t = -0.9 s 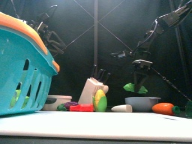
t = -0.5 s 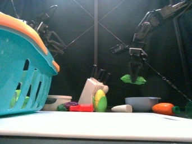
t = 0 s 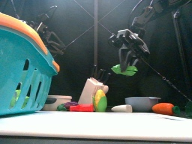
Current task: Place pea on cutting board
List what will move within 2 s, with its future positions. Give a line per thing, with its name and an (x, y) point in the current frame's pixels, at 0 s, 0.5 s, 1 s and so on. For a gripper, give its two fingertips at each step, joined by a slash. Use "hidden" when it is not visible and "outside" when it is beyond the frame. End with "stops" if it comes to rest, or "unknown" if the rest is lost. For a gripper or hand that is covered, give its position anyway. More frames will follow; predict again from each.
green toy pea pod: (125, 70) (115, 78) (115, 90) (117, 96) (114, 109)
right gripper: (123, 72)/(129, 70) (111, 80)/(124, 77) (107, 91)/(124, 93) (109, 96)/(127, 99) (108, 99)/(128, 107)

